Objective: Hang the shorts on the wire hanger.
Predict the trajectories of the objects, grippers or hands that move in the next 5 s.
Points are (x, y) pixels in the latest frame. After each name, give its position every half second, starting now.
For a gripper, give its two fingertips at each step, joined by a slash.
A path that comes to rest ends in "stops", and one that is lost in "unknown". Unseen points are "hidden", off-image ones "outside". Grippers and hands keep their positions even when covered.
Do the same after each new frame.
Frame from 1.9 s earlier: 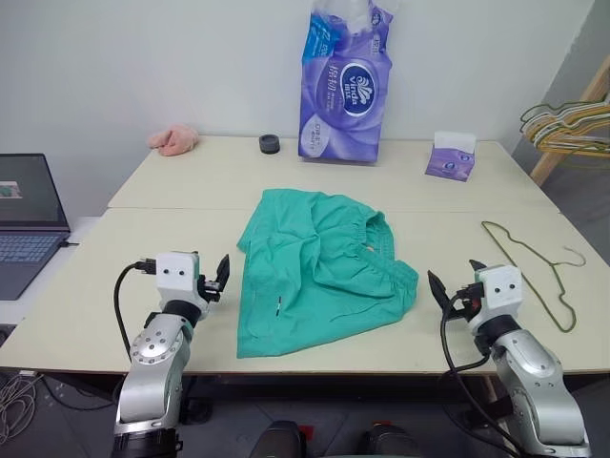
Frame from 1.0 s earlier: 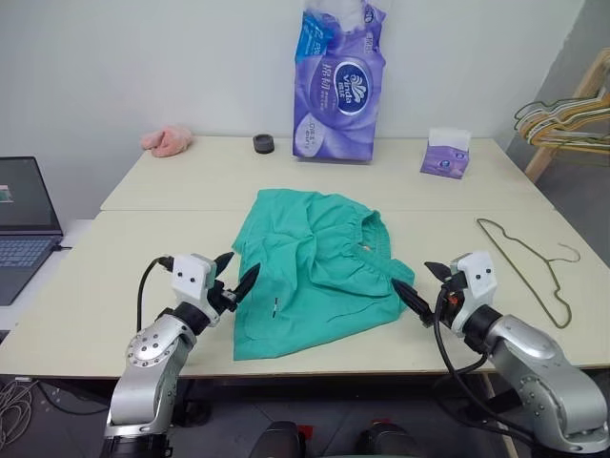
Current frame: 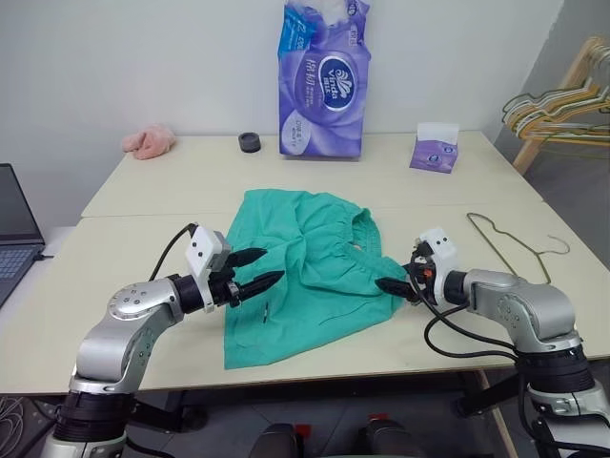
green shorts: (306, 275) (305, 275) (323, 272) (346, 279) (354, 285) (354, 285) (357, 285) (355, 285) (352, 287) (357, 287) (359, 287)
olive green wire hanger: (522, 260) (520, 260) (521, 260) (512, 255) (505, 252) (505, 252) (509, 253) (507, 252) (503, 251) (503, 253) (478, 250)
left gripper: (267, 251)/(285, 272) (265, 260)/(282, 282) (272, 260)/(288, 282) (283, 261)/(298, 284) (287, 272)/(300, 297) (291, 280)/(304, 305) (303, 264)/(317, 289) (336, 266)/(348, 295) (347, 266)/(359, 298) (350, 265)/(363, 296) (341, 256)/(355, 284)
right gripper: (375, 281)/(400, 266) (371, 273)/(381, 267) (400, 258)/(403, 255) (427, 276)/(430, 273) (431, 292)/(433, 289) (427, 308)/(450, 292) (460, 263)/(498, 252) (506, 274)/(519, 271) (516, 285)/(519, 282) (520, 295)/(523, 292) (503, 290)/(506, 287)

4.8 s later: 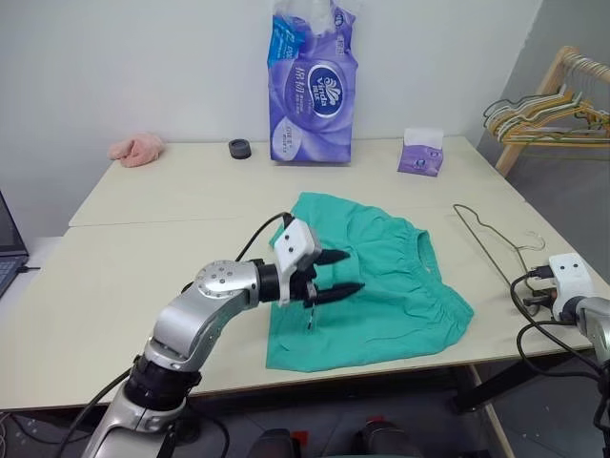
olive green wire hanger: (503, 253) (439, 245) (376, 237) (337, 234) (336, 236) (336, 243) (343, 258) (358, 270) (365, 267) (374, 262) (449, 256)
left gripper: (351, 255)/(365, 284) (325, 257)/(340, 285) (300, 259)/(314, 285) (292, 267)/(301, 284) (303, 278)/(305, 281) (299, 278)/(300, 283) (295, 281)/(297, 286) (311, 285)/(313, 290) (309, 261)/(315, 273) (308, 230)/(317, 251) (287, 259)/(294, 280)
right gripper: (522, 302)/(525, 299) (475, 273)/(477, 269) (427, 244)/(428, 239) (398, 223)/(399, 219) (396, 224)/(398, 215) (403, 245)/(412, 221) (410, 278)/(424, 244) (396, 303)/(405, 278) (403, 306)/(406, 292) (410, 310)/(412, 306) (466, 315)/(468, 312)

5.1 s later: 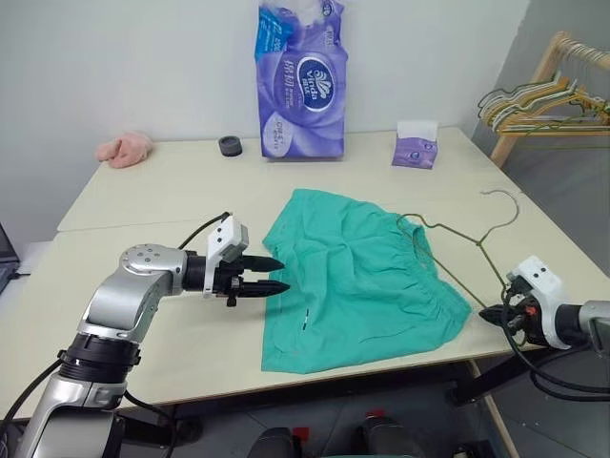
green shorts: (355, 287) (355, 287) (348, 284) (342, 282) (336, 277) (323, 278) (313, 281) stops
olive green wire hanger: (467, 254) (485, 276) (460, 262) (435, 249) (412, 232) (376, 234) (345, 239) (332, 253) (332, 259) (335, 257) (331, 242)
left gripper: (285, 266)/(291, 287) (291, 260)/(296, 281) (290, 249)/(297, 270) (289, 238)/(297, 258) (285, 221)/(295, 241) (278, 200)/(286, 233) (274, 187)/(279, 231) (292, 230)/(285, 271) (283, 262)/(286, 266) (285, 263)/(288, 267) (284, 253)/(286, 256)
right gripper: (478, 314)/(480, 311) (500, 339)/(502, 336) (474, 318)/(476, 315) (448, 296)/(450, 294) (423, 272)/(425, 269) (401, 274)/(403, 270) (380, 276)/(382, 272) (372, 282)/(374, 278) (376, 280)/(377, 276) (400, 287)/(400, 259) (401, 298)/(410, 261)

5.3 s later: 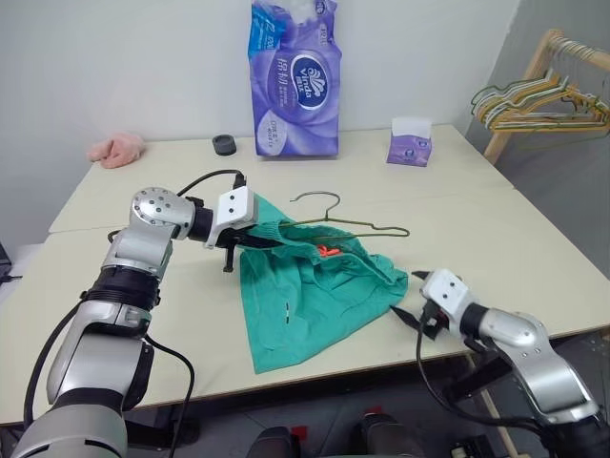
green shorts: (310, 281) (311, 281) (317, 273) (323, 272) (328, 275) (329, 277) (329, 281) (331, 286) (337, 284) (341, 285) (341, 287)
olive green wire hanger: (325, 225) (327, 223) (319, 216) (322, 207) (319, 220) (315, 231) (316, 239) (327, 249) (342, 253) (350, 258) (352, 261)
left gripper: (281, 241)/(283, 244) (284, 240)/(286, 243) (277, 235)/(279, 238) (277, 235)/(279, 237) (270, 247)/(272, 249) (265, 250)/(267, 252) (265, 252)/(267, 255) (274, 258)/(276, 261) (284, 260)/(286, 263) (289, 264)/(291, 268) (293, 268)/(295, 271)
right gripper: (390, 306)/(411, 273) (377, 287)/(397, 276) (397, 261)/(402, 256) (409, 256)/(412, 253) (419, 254)/(422, 250) (418, 257)/(421, 253) (412, 264)/(415, 260) (400, 262)/(402, 259) (402, 269)/(407, 254) (422, 293)/(435, 255) (407, 287)/(415, 265)

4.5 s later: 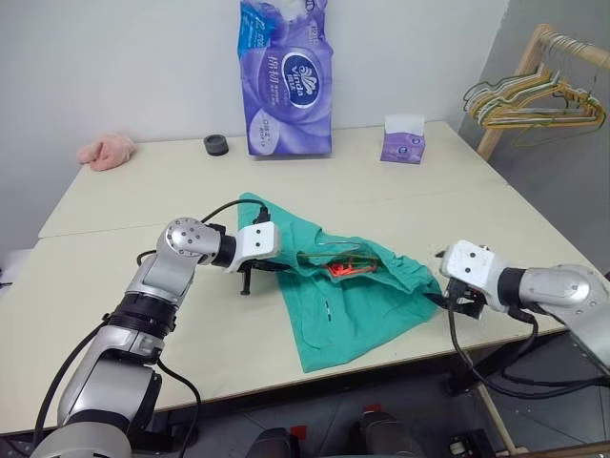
green shorts: (341, 285) (341, 287) (340, 289) (344, 294) (347, 302) (350, 305) (354, 307) (357, 310) stops
olive green wire hanger: (350, 258) (352, 261) (354, 264) (355, 264) (356, 262) (359, 263) (362, 267) stops
left gripper: (289, 264)/(291, 268) (293, 268)/(295, 271) (296, 272)/(298, 275) (305, 246)/(299, 271) (294, 242)/(290, 270) (298, 246)/(296, 277) (294, 248)/(293, 282) (287, 250)/(285, 284) (291, 257)/(290, 284) (282, 262)/(284, 285) (280, 266)/(286, 284)
right gripper: (422, 293)/(435, 255) (407, 287)/(415, 265) (393, 281)/(395, 276) (396, 291)/(398, 285) (404, 299)/(406, 294) (407, 301)/(409, 295) (411, 303)/(413, 298) (416, 309)/(417, 304) stops

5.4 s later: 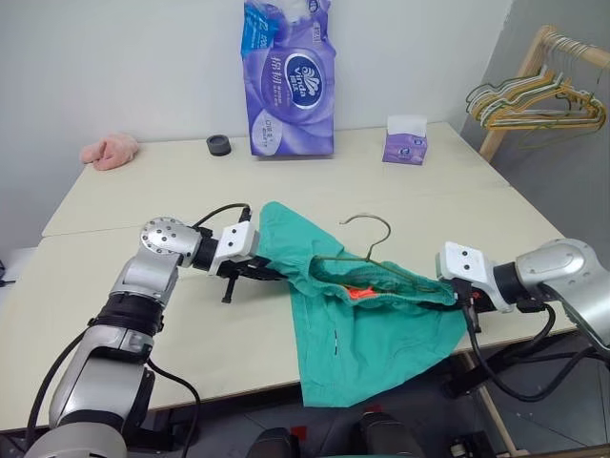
green shorts: (359, 309) (362, 309) (364, 309) (364, 309) (364, 308) (363, 309) (362, 309) (369, 294) (416, 283) (522, 241) (567, 261)
olive green wire hanger: (364, 268) (369, 266) (371, 264) (370, 264) (370, 264) (369, 266) (368, 267) (393, 231) (491, 232) hidden hidden
left gripper: (284, 272)/(288, 278) (285, 261)/(290, 277) (288, 253)/(289, 277) (285, 256)/(286, 275) (285, 251)/(285, 258) (285, 251)/(285, 258) (287, 249)/(284, 268) (260, 197)/(275, 222) (367, 205)/(385, 237) (471, 196)/(485, 242) (518, 183)/(532, 237)
right gripper: (417, 304)/(419, 300) (420, 306)/(422, 301) (422, 306)/(424, 301) (419, 304)/(421, 300) (419, 305)/(421, 300) (419, 308)/(421, 304) (419, 311)/(421, 306) (419, 295)/(421, 292) (469, 297)/(472, 294) (573, 257)/(577, 252) outside

